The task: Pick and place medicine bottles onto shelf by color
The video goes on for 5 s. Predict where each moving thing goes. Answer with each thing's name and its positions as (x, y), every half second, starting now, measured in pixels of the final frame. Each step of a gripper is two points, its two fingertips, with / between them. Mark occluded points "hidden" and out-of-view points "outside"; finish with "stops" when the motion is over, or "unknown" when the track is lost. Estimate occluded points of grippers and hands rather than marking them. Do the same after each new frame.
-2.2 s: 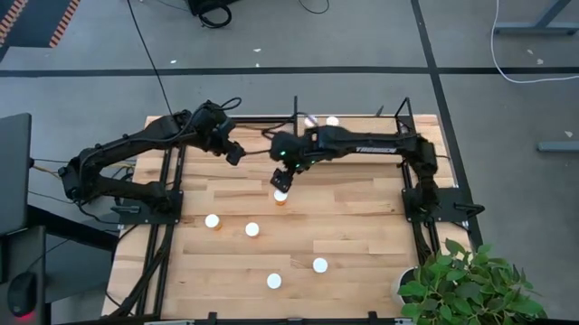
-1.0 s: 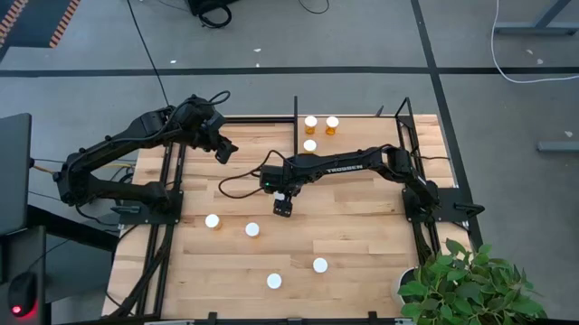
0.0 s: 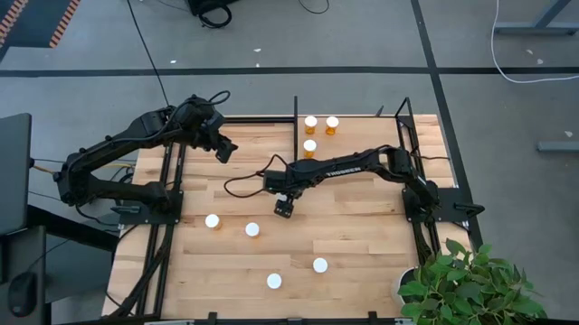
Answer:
robot's right gripper: (283, 205)/(290, 188) (280, 205)/(287, 189) (279, 204)/(286, 190) (278, 203)/(285, 190) (286, 198)/(291, 188) (300, 194)/(305, 183) (323, 183)/(329, 173) (344, 159)/(354, 153) (333, 156)/(342, 150) (331, 151)/(340, 145) (330, 151)/(341, 145)

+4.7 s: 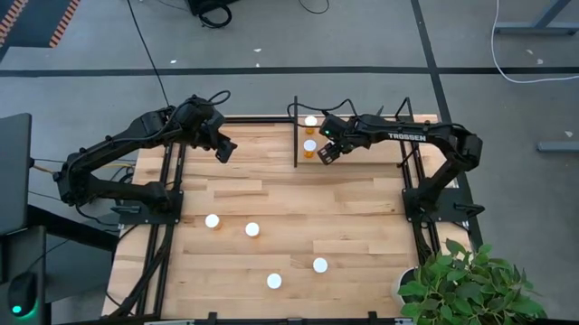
robot's left gripper: (230, 141)/(237, 146) (230, 141)/(237, 146) (230, 141)/(238, 147) (241, 132)/(249, 139) (248, 133)/(255, 140) (256, 133)/(261, 139) (252, 136)/(257, 142) (252, 161)/(255, 169) (249, 187)/(249, 198) (247, 195)/(247, 207) (247, 194)/(247, 205)
robot's right gripper: (331, 151)/(340, 145) (330, 151)/(341, 145) (331, 157)/(344, 151) (322, 193)/(333, 183) (304, 177)/(313, 167) (276, 194)/(284, 180) (293, 242)/(301, 226) (305, 264)/(317, 245) (310, 271)/(324, 254) (315, 273)/(331, 258) (315, 274)/(330, 260)

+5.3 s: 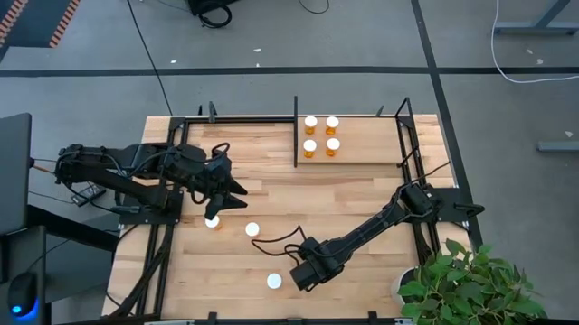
robot's left gripper: (247, 193)/(247, 205) (247, 193)/(247, 205) (247, 193)/(247, 205) (247, 193)/(247, 205) (247, 193)/(247, 205) (248, 176)/(251, 187) (249, 168)/(254, 178) stops
robot's right gripper: (317, 273)/(329, 262) (317, 271)/(327, 262) (315, 256)/(326, 247) (320, 212)/(332, 204) (332, 161)/(343, 154) (350, 126)/(362, 120) (349, 131)/(360, 126) (351, 125)/(362, 121) (353, 131)/(364, 128) stops

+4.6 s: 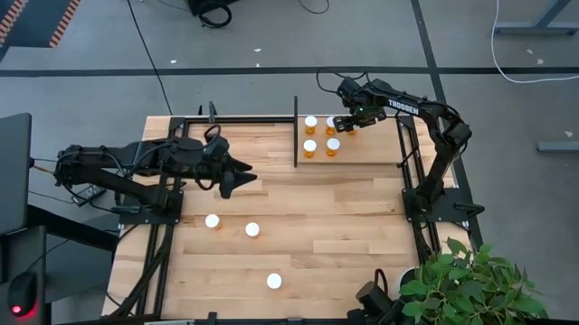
robot's left gripper: (252, 168)/(257, 176) (252, 168)/(257, 176) (252, 170)/(256, 179) (251, 171)/(256, 180) (240, 176)/(245, 186) (219, 178)/(227, 189) (197, 190)/(204, 202) (202, 201)/(210, 214) (203, 207)/(217, 223) (208, 215)/(219, 231) (209, 214)/(218, 230)
robot's right gripper: (349, 130)/(360, 127) (351, 132)/(362, 129) (349, 131)/(363, 127) (348, 133)/(362, 128) (350, 137)/(366, 130) (332, 146)/(348, 138) (320, 187)/(337, 179) (320, 198)/(336, 187) (322, 198)/(333, 183) stops

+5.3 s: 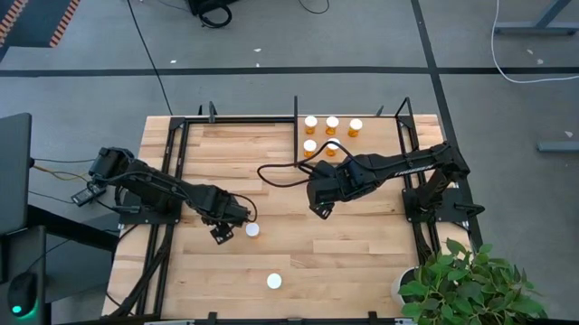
amber medicine bottle with white cap: (214, 222) hidden hidden hidden hidden hidden (304, 200) stops
robot's left gripper: (211, 215)/(219, 229) (214, 214)/(220, 225) (238, 199)/(243, 210) (281, 182)/(284, 194) (303, 187)/(306, 200) (304, 192)/(307, 204) (301, 189)/(304, 205) (289, 186)/(291, 203) (281, 178)/(282, 194) (267, 160)/(269, 175) (246, 164)/(249, 178)
robot's right gripper: (321, 195)/(333, 180) (321, 195)/(333, 180) (335, 192)/(348, 178) (349, 175)/(365, 165) (354, 177)/(368, 166) (354, 178)/(368, 167) (354, 178)/(368, 167) (354, 179)/(368, 168) (354, 181)/(368, 169) (337, 178)/(349, 164) (308, 189)/(317, 172)

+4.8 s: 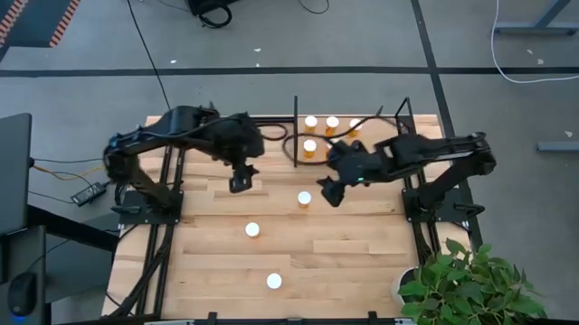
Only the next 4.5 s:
robot's left gripper: (256, 157)/(258, 172) (232, 173)/(237, 183) (230, 179)/(235, 187) (230, 177)/(236, 185) stops
robot's right gripper: (318, 182)/(329, 166) (297, 198)/(308, 184) (295, 198)/(310, 183) (296, 205)/(311, 189) (297, 203)/(312, 190) (297, 202)/(312, 190) (300, 208)/(315, 196) (296, 208)/(311, 196) (298, 206)/(309, 197) (306, 205)/(314, 196)

